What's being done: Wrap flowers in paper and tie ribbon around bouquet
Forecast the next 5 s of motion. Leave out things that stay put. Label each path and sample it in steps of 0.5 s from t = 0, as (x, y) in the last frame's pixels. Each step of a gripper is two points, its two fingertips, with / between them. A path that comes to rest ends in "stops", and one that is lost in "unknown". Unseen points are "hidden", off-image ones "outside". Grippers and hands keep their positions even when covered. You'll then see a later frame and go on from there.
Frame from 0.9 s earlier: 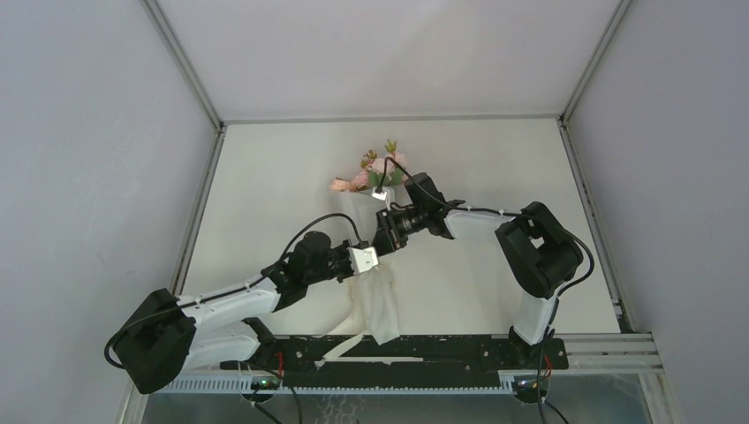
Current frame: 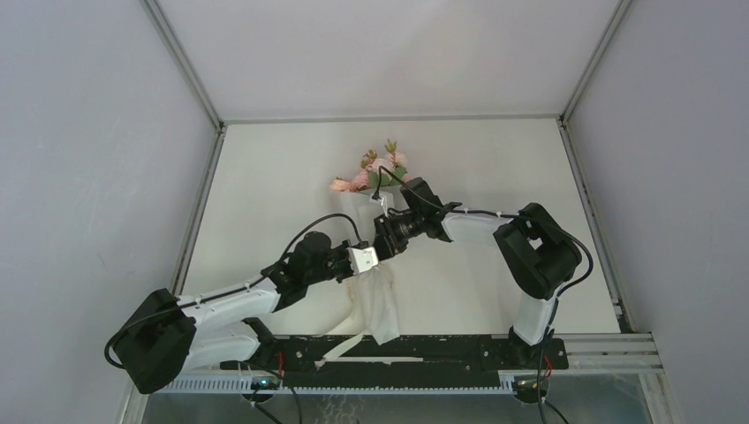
cream ribbon: (355, 313) (355, 310) (356, 308) (356, 303) (357, 300) (362, 287) (365, 287) (365, 280) (360, 265) (360, 263) (364, 276)
robot's left gripper: (367, 257)/(367, 257) (368, 255)/(368, 256) (342, 241)/(345, 268) (333, 259)/(333, 282) (337, 263)/(337, 263) (323, 263)/(323, 263) (314, 265)/(314, 265) (319, 257)/(319, 257) (324, 271)/(324, 271) (306, 282)/(306, 282) (305, 261)/(305, 261)
robot's right gripper: (367, 262)/(370, 260) (369, 262)/(369, 262) (370, 258)/(370, 258) (370, 257)/(370, 257) (372, 254)/(372, 254) (392, 244)/(392, 244) (417, 270)/(417, 270) (404, 251)/(404, 251) (389, 206)/(389, 206) (420, 228)/(420, 228) (432, 265)/(432, 265)

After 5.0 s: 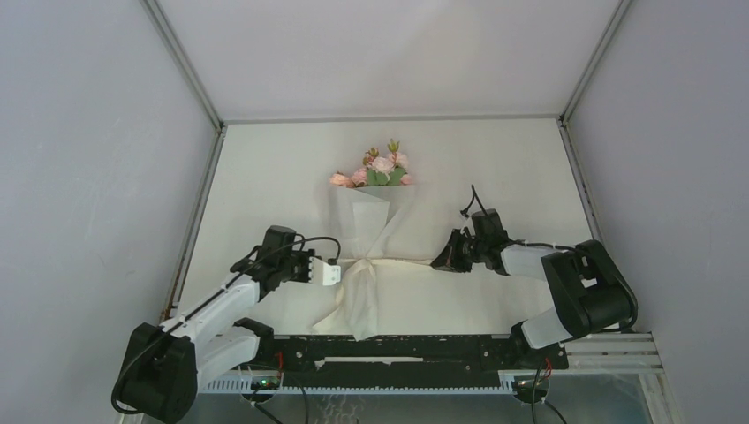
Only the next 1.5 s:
robot's left gripper: (305, 261)/(305, 261) (306, 264)/(306, 264) (307, 264)/(307, 264) (305, 263)/(303, 296)
robot's right gripper: (432, 265)/(432, 265) (437, 264)/(437, 264) (438, 264)/(438, 264) (430, 249)/(449, 259)

